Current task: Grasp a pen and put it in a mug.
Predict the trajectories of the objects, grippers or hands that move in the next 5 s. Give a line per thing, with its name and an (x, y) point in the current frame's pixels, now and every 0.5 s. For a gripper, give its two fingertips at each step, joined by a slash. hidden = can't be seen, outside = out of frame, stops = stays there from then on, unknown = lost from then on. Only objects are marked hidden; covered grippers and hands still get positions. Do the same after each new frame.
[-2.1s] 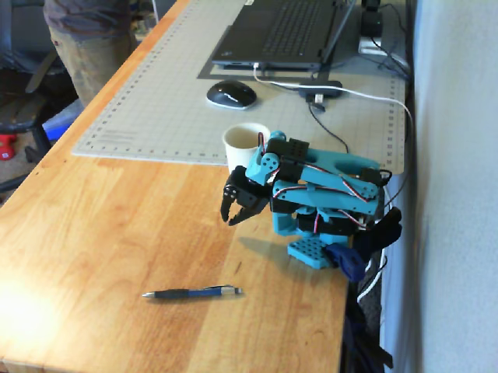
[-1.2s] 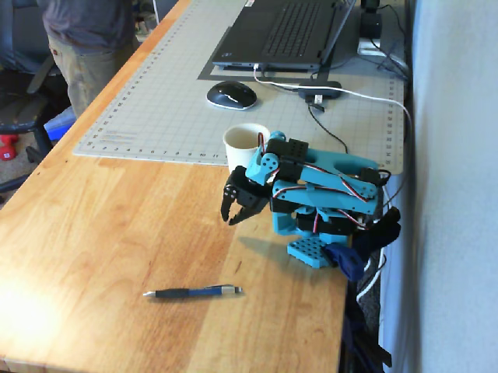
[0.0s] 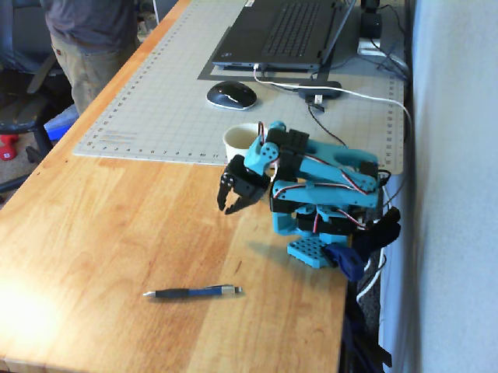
blue and black pen: (192, 292) (192, 292) (192, 292) (192, 292) (192, 293) (192, 294) (192, 295) (174, 291) (129, 278) (95, 174) (137, 101)
gripper: (223, 215)/(222, 214) (195, 203)/(194, 202) (164, 227)/(163, 227) (171, 253)/(173, 243) (189, 280)/(190, 263) (187, 300)/(187, 282) (189, 306)/(188, 288) (188, 304)/(188, 300) (126, 282)/(127, 279) (85, 173)/(86, 169) (131, 100)/(134, 96)

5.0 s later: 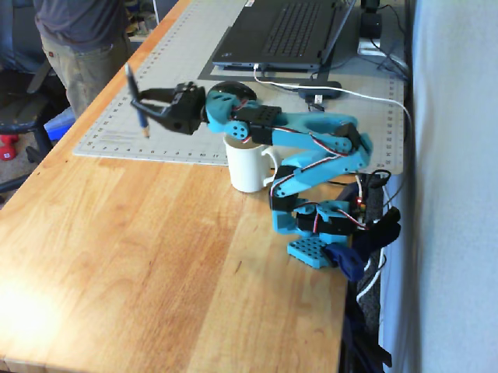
blue and black pen: (137, 101) (188, 72) (218, 68) (226, 79) (226, 98) (228, 106) hidden hidden hidden (239, 146) (239, 146)
gripper: (131, 100)/(134, 96) (183, 68)/(187, 65) (214, 60)/(218, 57) (215, 75)/(220, 72) (218, 95)/(222, 92) (221, 104)/(225, 101) (218, 105)/(226, 98) (199, 96)/(202, 89) (175, 137)/(174, 136) (202, 209)/(201, 208) (225, 227)/(224, 226)

